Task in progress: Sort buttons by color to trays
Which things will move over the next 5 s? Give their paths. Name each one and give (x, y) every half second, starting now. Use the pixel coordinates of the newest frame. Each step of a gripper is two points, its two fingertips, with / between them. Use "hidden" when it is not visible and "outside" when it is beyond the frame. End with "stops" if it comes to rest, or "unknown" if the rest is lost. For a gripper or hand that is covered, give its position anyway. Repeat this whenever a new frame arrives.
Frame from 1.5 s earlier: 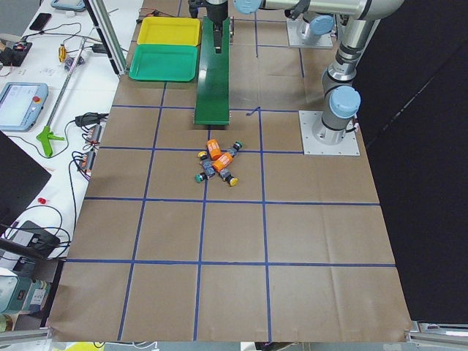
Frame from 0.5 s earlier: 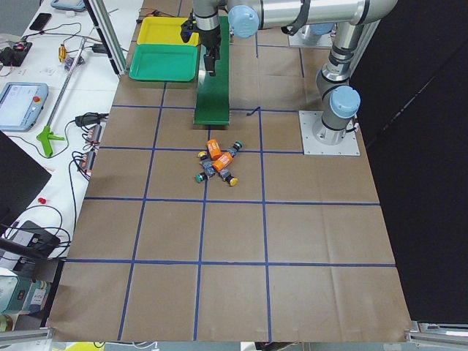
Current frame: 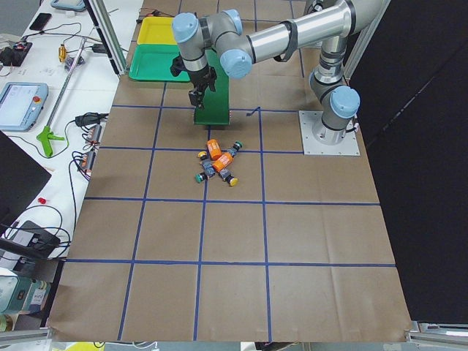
orange cylinder: (214, 149) (214, 149) (214, 149) (214, 149) (214, 148) (215, 148) (211, 137) (207, 121) (211, 109) (214, 101) (214, 96)
robot's left gripper: (202, 108)/(213, 92) (200, 132)/(214, 117) (203, 143)/(218, 130) (204, 150)/(219, 139) (209, 148)/(218, 143) (209, 148)/(217, 142) (205, 143)/(214, 137) (200, 114)/(210, 110) (207, 100)/(217, 98) (210, 102)/(221, 99) (204, 113)/(223, 106)

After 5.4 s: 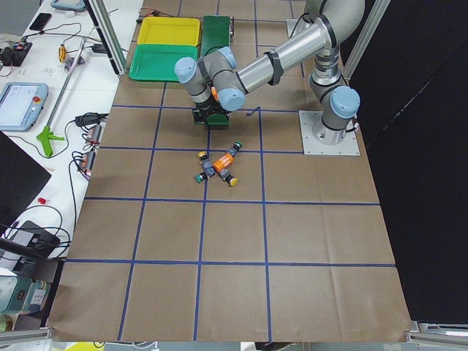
orange cylinder: (214, 92) (215, 84) (215, 76) (215, 69) (215, 62) (215, 56) (216, 50) (216, 44) (216, 37) (216, 32) (217, 27)
green push button: (234, 149) (234, 149) (234, 149) (234, 149) (234, 149) (226, 144) (217, 138) (212, 117) (209, 100) hidden hidden
robot's left gripper: (209, 125)/(228, 119) (223, 138)/(241, 135) (228, 144)/(246, 145) (227, 147)/(244, 149) (231, 150)/(242, 151) (229, 151)/(237, 151) (216, 140)/(224, 139) (202, 117)/(211, 115) (206, 102)/(215, 100) (200, 113)/(217, 108) (201, 138)/(222, 134)
robot's right gripper: outside (241, 6)/(224, 5) (240, 12)/(222, 13) (237, 15)/(219, 15) stops

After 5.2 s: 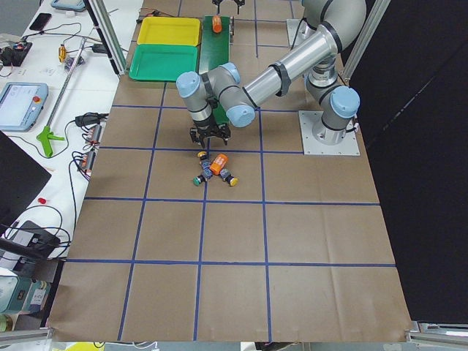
orange cylinder: (217, 24) (217, 20) hidden hidden hidden hidden hidden hidden (217, 10) stops
green push button: hidden (212, 72) (212, 68) (213, 62) (212, 55) (212, 48) (209, 45) (198, 52) (187, 60) (183, 63) (183, 63)
orange cylinder: (219, 164) (219, 164) (219, 165) (220, 166) (220, 165) (219, 165) (218, 158) (217, 134) (216, 110) (215, 97) (214, 92)
robot's left gripper: (205, 147)/(225, 144) (210, 157)/(229, 158) (212, 161)/(230, 163) (214, 162)/(231, 163) (215, 165)/(232, 167) (216, 166)/(231, 167) (215, 161)/(225, 160) (208, 127)/(219, 126) (211, 105)/(221, 103) (209, 101)/(223, 99) (202, 110)/(222, 107)
robot's right gripper: (237, 15)/(220, 15) (232, 26)/(214, 25) (227, 47)/(210, 45) (223, 59)/(207, 58) (222, 55)/(205, 54) (218, 51)/(211, 50) (212, 40)/(206, 40) (193, 37)/(187, 36) (183, 52)/(177, 51) (193, 41)/(177, 38) (217, 19)/(199, 18)

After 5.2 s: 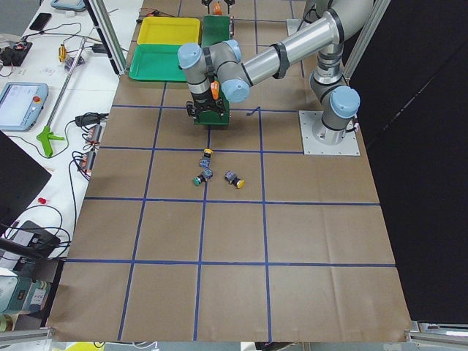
orange cylinder: (214, 89) (214, 82) (214, 76) (214, 69) (214, 64) hidden hidden hidden (215, 36) (215, 31) hidden
yellow push button: (206, 158) (206, 158) (206, 158) (206, 158) (205, 151) (207, 128) (209, 105) hidden hidden (219, 81) (219, 76)
robot's left gripper: (200, 121)/(220, 119) (193, 136)/(212, 139) (191, 152)/(209, 157) (199, 163)/(215, 166) (202, 160)/(211, 162) (204, 137)/(213, 137) (207, 112)/(216, 111) (207, 102)/(216, 101) (200, 111)/(219, 108) (204, 145)/(223, 136) (221, 178)/(235, 164)

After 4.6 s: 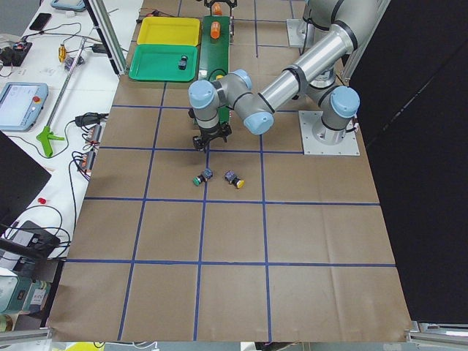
orange cylinder: (215, 30) hidden hidden hidden hidden hidden hidden hidden hidden (207, 12) (207, 12)
yellow push button: (219, 81) (219, 75) (220, 69) (220, 64) (221, 58) (220, 50) (215, 37) (210, 24) (198, 18) (183, 19) (179, 28)
yellow push button: (235, 180) (235, 180) (235, 180) (232, 165) (225, 142) (220, 122) (217, 110) (215, 99) (213, 92) (213, 88) (213, 80)
robot's left gripper: (206, 150)/(224, 140) (222, 180)/(236, 165) (229, 184)/(239, 171) (230, 179)/(236, 172) (222, 152)/(228, 147) (213, 118)/(221, 114) (216, 102)/(224, 100) (212, 96)/(220, 95) (207, 94)/(217, 93) (200, 99)/(219, 96) (196, 127)/(216, 128)
robot's right gripper: (230, 17)/(212, 17) (230, 23)/(213, 22) (226, 37)/(209, 36) (225, 55)/(208, 53) (227, 59)/(210, 57) (227, 53)/(212, 52) (225, 49)/(216, 48) (217, 35)/(211, 34) (200, 20)/(194, 19) (185, 26)/(180, 26) (187, 28)/(175, 27)

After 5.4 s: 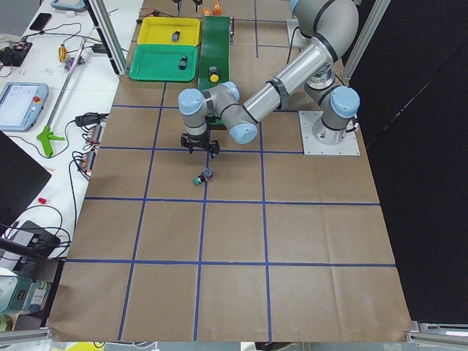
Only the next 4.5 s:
yellow push button: (214, 74) (214, 67) (214, 61) (214, 54) (215, 48) (215, 41) (208, 29) (200, 16) (196, 21) (191, 27)
green push button: (202, 177) (202, 177) (202, 177) (202, 169) (203, 157) (203, 145) (206, 123) (209, 101) (210, 96) (210, 92)
robot's left gripper: (193, 153)/(212, 157) (194, 167)/(212, 173) (197, 171)/(215, 176) (198, 174)/(216, 178) (202, 174)/(212, 176) (202, 146)/(212, 145) (206, 112)/(215, 110) (208, 101)/(216, 98) (203, 100)/(219, 94) (209, 91)/(223, 80)
robot's right gripper: (196, 14)/(180, 12) (214, 19)/(197, 18) (223, 32)/(206, 31) (224, 50)/(208, 48) (224, 51)/(208, 50) (221, 44)/(207, 43) (215, 38)/(208, 37) (204, 23)/(197, 21) (186, 21)/(179, 20) (188, 29)/(179, 28)

